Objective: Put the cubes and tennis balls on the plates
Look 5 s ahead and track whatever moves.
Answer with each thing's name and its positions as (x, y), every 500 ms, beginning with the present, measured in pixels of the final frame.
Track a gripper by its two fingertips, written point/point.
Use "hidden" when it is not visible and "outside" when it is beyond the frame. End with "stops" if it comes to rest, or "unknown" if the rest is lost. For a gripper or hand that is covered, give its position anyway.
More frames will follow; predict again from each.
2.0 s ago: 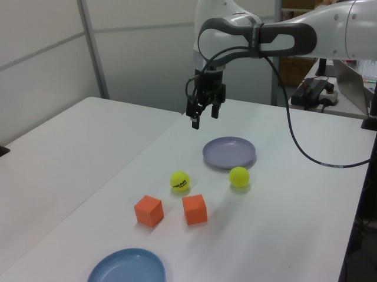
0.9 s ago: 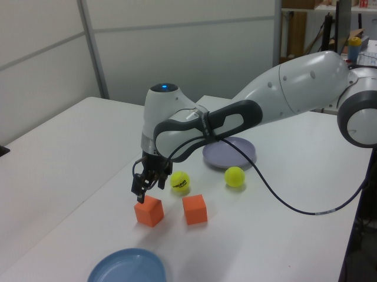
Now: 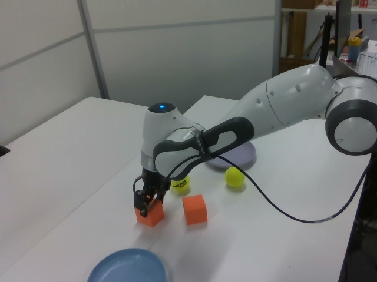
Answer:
orange cube: (149, 211) (130, 208) (114, 250) (118, 271) (126, 273) (125, 270) stops
orange cube: (195, 210) (195, 210) (195, 210) (195, 210) hidden (195, 210) (195, 210) (195, 210) (195, 210) (190, 207) (183, 204)
gripper: (159, 204)/(143, 217) (138, 203)/(125, 212) (120, 240)/(106, 255) (124, 261)/(109, 281) (128, 255)/(107, 281) (157, 186)/(137, 205) (181, 186)/(173, 208) (197, 182)/(195, 202) (203, 189)/(202, 207) (199, 199)/(199, 218) (190, 202)/(188, 214)

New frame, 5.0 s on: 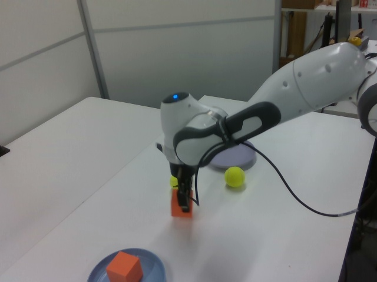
orange cube: (182, 203) (145, 210) (137, 233) (138, 248) (129, 243) (122, 246) (118, 253) stops
gripper: (189, 200)/(187, 213) (152, 203)/(144, 217) (146, 226)/(134, 243) (149, 244)/(137, 261) (140, 239)/(127, 256) (133, 239)/(120, 255) (128, 248)/(115, 265) (129, 244)/(112, 267) (128, 218)/(105, 241) (185, 144)/(165, 156) (233, 143)/(215, 154)

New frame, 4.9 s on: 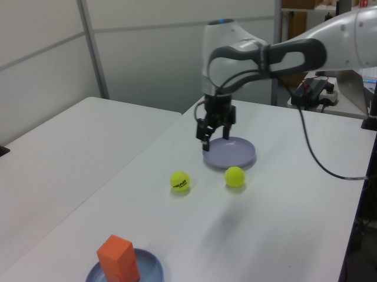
plain yellow tennis ball: (234, 177) (234, 177) (234, 177) (235, 177) (231, 167) (228, 146) (222, 151) (215, 153) stops
gripper: (225, 140)/(207, 151) (251, 154)/(234, 165) (246, 163)/(229, 173) (244, 172)/(228, 182) (234, 172)/(222, 178) (234, 142)/(220, 145) (227, 155)/(214, 158) (219, 132)/(200, 136) (190, 155)/(171, 159) (186, 170)/(167, 176) (186, 179)/(169, 186)

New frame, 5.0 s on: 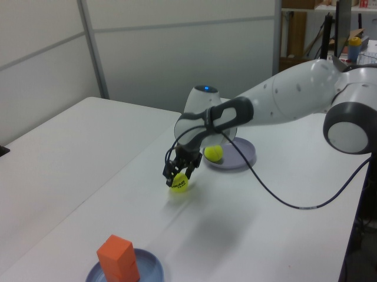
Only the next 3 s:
yellow tennis ball with black logo: (178, 183) (178, 177) (211, 151) (226, 149) (232, 155) stops
gripper: (186, 179)/(169, 186) (184, 180)/(171, 186) (218, 148)/(204, 153) (234, 155)/(221, 160) (240, 139)/(222, 145) (229, 122)/(211, 130) (230, 111)/(210, 120)

